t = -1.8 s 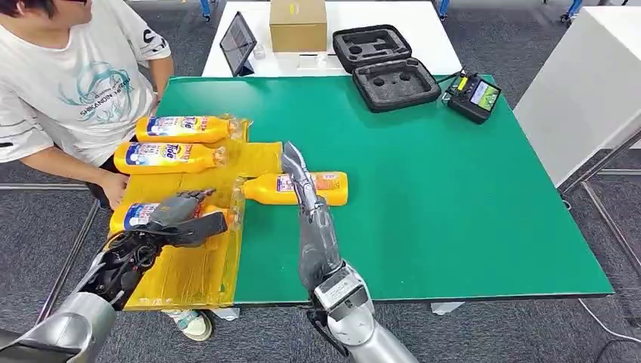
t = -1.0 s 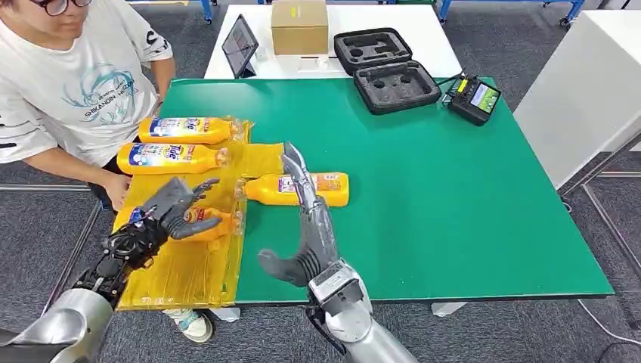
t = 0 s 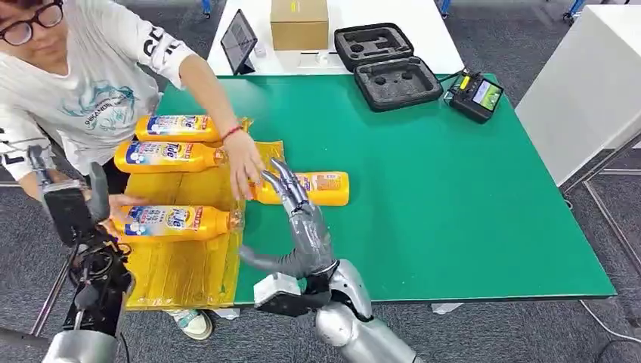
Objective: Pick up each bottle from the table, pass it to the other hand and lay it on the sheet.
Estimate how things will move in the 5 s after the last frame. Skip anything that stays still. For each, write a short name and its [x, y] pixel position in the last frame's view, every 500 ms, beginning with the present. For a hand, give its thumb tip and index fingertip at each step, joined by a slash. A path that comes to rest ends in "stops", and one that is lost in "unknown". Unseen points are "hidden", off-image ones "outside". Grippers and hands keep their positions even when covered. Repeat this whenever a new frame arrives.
orange detergent bottle: [294, 189] [304, 225] [307, 238] [307, 238] [306, 241] [304, 245] [304, 246] [304, 246] [302, 246] [302, 242] [295, 241]
orange detergent bottle: [173, 223] [168, 199] [171, 188] [171, 186] [172, 180] [173, 173] stops
left robot hand: [95, 163]/[35, 148] [71, 167]/[0, 201] [86, 172]/[2, 191] [91, 175]/[7, 186] [94, 180]/[7, 187] [90, 189]/[1, 198] [86, 193]/[1, 210] [84, 195]/[1, 217] [82, 199]/[0, 221] [84, 198]/[0, 212] [89, 196]/[1, 206]
right robot hand: [241, 250]/[263, 172] [322, 227]/[332, 162] [335, 212]/[350, 157] [334, 212]/[346, 160] [322, 209]/[332, 151] [302, 216]/[306, 149] [298, 225]/[299, 157] [313, 239]/[310, 176] [335, 261]/[327, 205] [340, 264]/[329, 210] [332, 264]/[322, 215]
human hand on the left: [146, 201]/[128, 221] [138, 175]/[130, 195] [134, 166]/[133, 187] [150, 166]/[156, 189] [163, 160]/[171, 186] [166, 153]/[173, 178] [138, 141]/[144, 163] [121, 154]/[123, 175] [124, 189]/[120, 212] stops
human hand on the right: [264, 170]/[251, 198] [276, 207]/[265, 227] [264, 200]/[260, 218] [184, 120]/[182, 136] [139, 68]/[141, 81] [152, 69]/[158, 81] [158, 77]/[168, 90] stops

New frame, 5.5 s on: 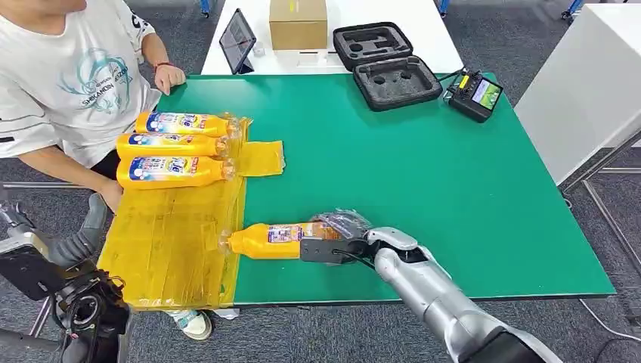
orange detergent bottle: [285, 241] [266, 234] [260, 194] [323, 132] [294, 168] [261, 198] [237, 214] [223, 228] [222, 234] [227, 230] [230, 229]
left robot hand: [96, 195]/[3, 201] [97, 197]/[1, 201] [94, 204]/[3, 208] [121, 218]/[79, 215] [203, 235]/[185, 215] [242, 242]/[233, 211] [248, 247]/[240, 211] [251, 253]/[248, 209] [243, 244]/[243, 206] [243, 233]/[243, 197] [243, 227]/[243, 191]
right robot hand: [322, 263]/[311, 219] [306, 263]/[298, 214] [295, 242]/[299, 188] [323, 199]/[357, 154] [302, 224]/[327, 180] [279, 248]/[296, 202] [256, 263]/[273, 217] [242, 283]/[257, 234] [243, 285]/[256, 236] [248, 282]/[262, 234] [250, 280]/[266, 234]

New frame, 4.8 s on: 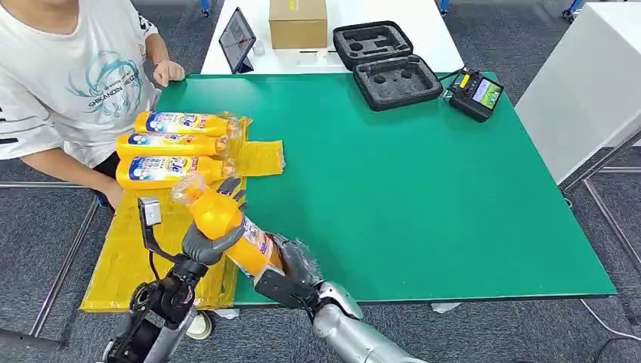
orange detergent bottle: [230, 229] [230, 229] [227, 228] [197, 214] [157, 169] [154, 164] [161, 179] [166, 205] [172, 231] [173, 223] [172, 213]
left robot hand: [243, 227]/[243, 192] [242, 228]/[241, 190] [239, 217]/[230, 194] [210, 201]/[193, 177] [161, 189]/[169, 136] [156, 192]/[176, 135] [170, 206]/[191, 152] [194, 231]/[207, 178] [218, 256]/[224, 204] [221, 243]/[224, 201] [220, 230]/[221, 195]
right robot hand: [250, 280]/[265, 234] [250, 280]/[266, 234] [245, 292]/[258, 224] [263, 267]/[275, 196] [317, 271]/[338, 161] [332, 272]/[362, 149] [324, 263]/[365, 145] [298, 244]/[355, 143] [272, 225]/[345, 141] [265, 224]/[337, 146] [264, 226]/[333, 149]

